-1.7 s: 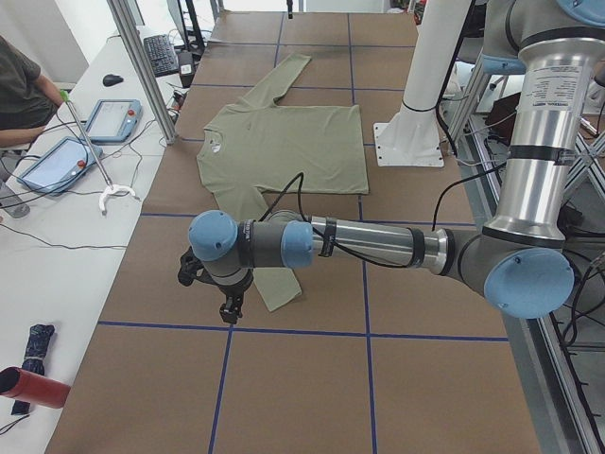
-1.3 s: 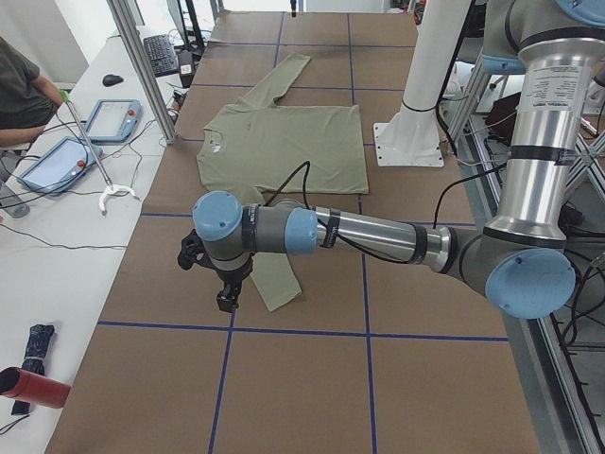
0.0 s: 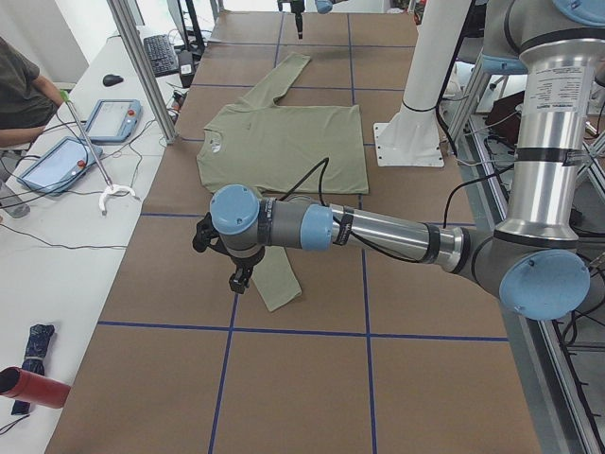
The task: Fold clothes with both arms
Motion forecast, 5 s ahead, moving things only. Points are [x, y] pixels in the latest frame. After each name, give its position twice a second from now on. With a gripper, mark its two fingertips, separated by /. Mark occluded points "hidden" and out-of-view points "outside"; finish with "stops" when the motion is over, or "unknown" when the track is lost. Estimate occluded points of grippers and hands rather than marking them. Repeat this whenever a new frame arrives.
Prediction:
robot's left gripper: [245, 285]/[259, 253] [246, 277]/[260, 245] [245, 272]/[260, 241] [245, 270]/[260, 239] [246, 271]/[261, 239] [246, 271]/[261, 239] [246, 267]/[261, 236] [248, 262]/[264, 231] [248, 261]/[264, 230] stops
robot's right gripper: [302, 40]/[301, 34] [293, 47]/[295, 41] [292, 54]/[295, 48] [292, 55]/[296, 50] [293, 56]/[296, 52] [294, 56]/[295, 54] [294, 54]/[294, 53] [290, 50]/[290, 50] [276, 70]/[276, 70] [256, 105]/[256, 105] [250, 138]/[250, 138]

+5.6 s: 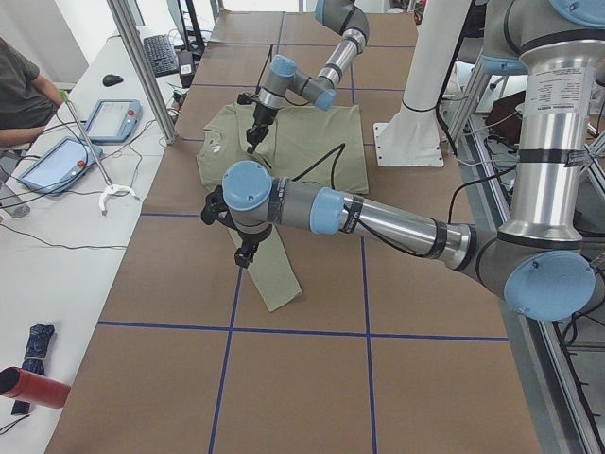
robot's left gripper: [249, 259]/[265, 228] [251, 264]/[264, 233] [242, 284]/[251, 254] [242, 296]/[250, 269] [251, 312]/[258, 286] [263, 313]/[269, 290] [270, 316]/[276, 295] [273, 312]/[276, 299] [275, 292]/[276, 290] [273, 249]/[273, 249] [268, 163]/[268, 163]
robot's right gripper: [249, 153]/[250, 153] [243, 152]/[252, 151] [237, 123]/[250, 124] [237, 76]/[248, 77] [240, 52]/[250, 53] [241, 51]/[250, 52] [241, 51]/[250, 52] [241, 51]/[250, 51] [241, 51]/[251, 51] [242, 49]/[251, 50] [247, 38]/[256, 39]

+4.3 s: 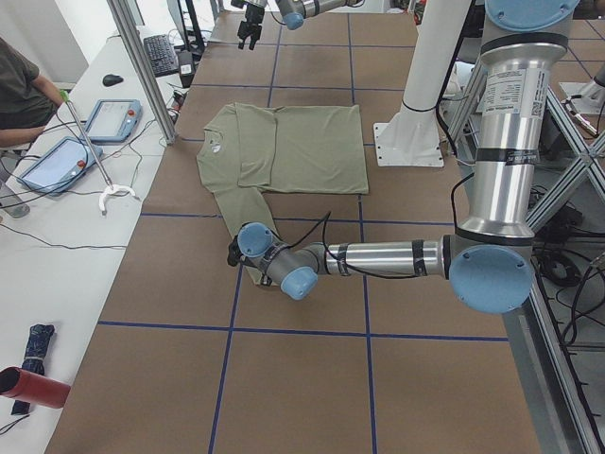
olive green long-sleeved shirt: [274, 161] [276, 156] [279, 152] [281, 148] stops
robot's left gripper: [275, 269]/[275, 268] [268, 193]/[268, 192] [266, 111]/[266, 110] [261, 83]/[261, 82] [261, 87]/[260, 81] [276, 91]/[273, 75] [297, 106]/[295, 90] [309, 120]/[306, 102] stops
robot's right gripper: [241, 50]/[251, 51] [244, 42]/[253, 43] [253, 34]/[261, 34] [258, 33]/[266, 33] [259, 33]/[267, 33] [264, 48]/[272, 48] [305, 78]/[312, 76] [336, 96]/[343, 93] [349, 104]/[356, 100] [353, 107]/[361, 103] [354, 109]/[360, 106]

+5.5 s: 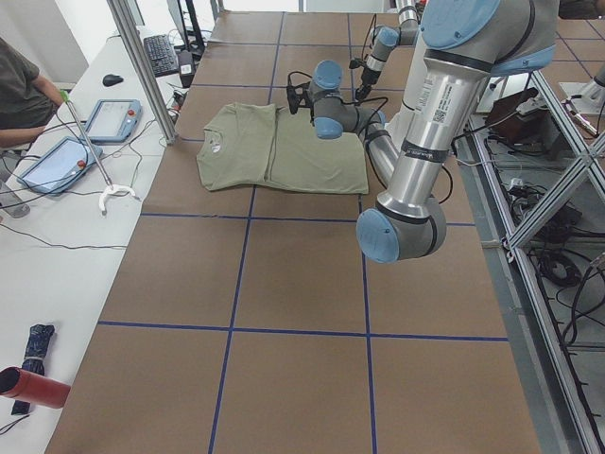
robot's left gripper: [312, 122]/[309, 103] [320, 136]/[315, 118] [348, 168]/[340, 153] [364, 187]/[357, 175] [370, 193]/[364, 183] [372, 195]/[366, 186] [370, 193]/[368, 190] [366, 185]/[366, 185] [378, 164]/[378, 164] [386, 147]/[386, 147] [359, 136]/[359, 136]
robot's right gripper: [356, 108]/[357, 108] [357, 105]/[357, 105] [357, 104]/[357, 104] [356, 104]/[357, 104] [356, 104]/[357, 104] [356, 104]/[357, 104] [356, 104]/[356, 104] [355, 103]/[355, 103] [360, 96]/[360, 96] [361, 87]/[361, 87] [341, 80]/[341, 80]

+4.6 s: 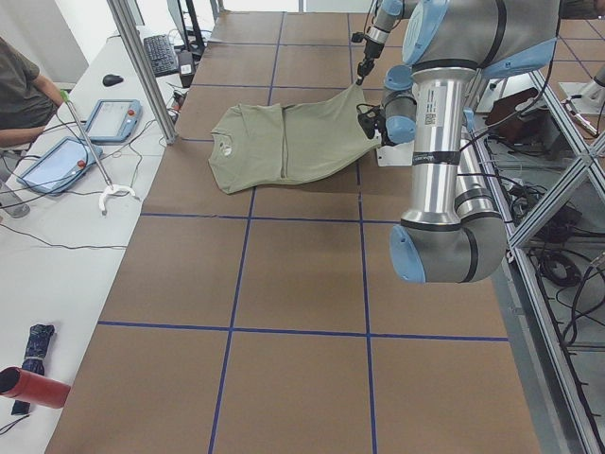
olive green long-sleeved shirt: [291, 141] [280, 145] [272, 146] [264, 146] [257, 147] stops
robot's left gripper: [382, 144]/[382, 144] [345, 137]/[345, 137] [282, 149]/[282, 149] [246, 166]/[246, 166] [225, 178]/[225, 177] [222, 176]/[222, 176] [220, 175]/[220, 175] [219, 178]/[220, 175] [222, 179]/[223, 172] [223, 177]/[223, 169] [222, 174]/[223, 165]
robot's right gripper: [358, 85]/[358, 85] [331, 81]/[332, 81] [287, 81]/[287, 81] [255, 86]/[256, 86] [240, 90]/[241, 90] [239, 95]/[239, 95] [237, 98]/[241, 95] [242, 96]/[249, 92] [264, 95]/[271, 91] [280, 100]/[289, 97] [287, 104]/[295, 100]

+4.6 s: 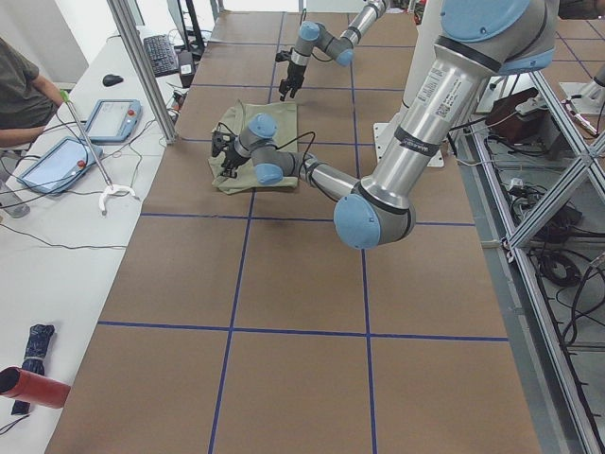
olive green long-sleeved shirt: [255, 148] [256, 147] [256, 147] [259, 146] [288, 135] [315, 126] [323, 127] [326, 127] [326, 127] [326, 127] [317, 131]
robot's left gripper: [223, 176]/[223, 168] [222, 173]/[222, 165] [221, 173]/[222, 165] [224, 168]/[225, 160] [254, 149]/[254, 140] [285, 139]/[283, 128] [307, 142]/[303, 129] [325, 158]/[319, 145] [322, 168]/[317, 157] [319, 171]/[314, 161] [316, 169]/[312, 163]
robot's right gripper: [282, 101]/[292, 98] [287, 105]/[296, 101] [292, 106]/[296, 104] [301, 101]/[302, 101] [343, 91]/[343, 91] [383, 90]/[383, 90] [393, 94]/[396, 90] [350, 85]/[360, 81] [328, 87]/[339, 84] stops

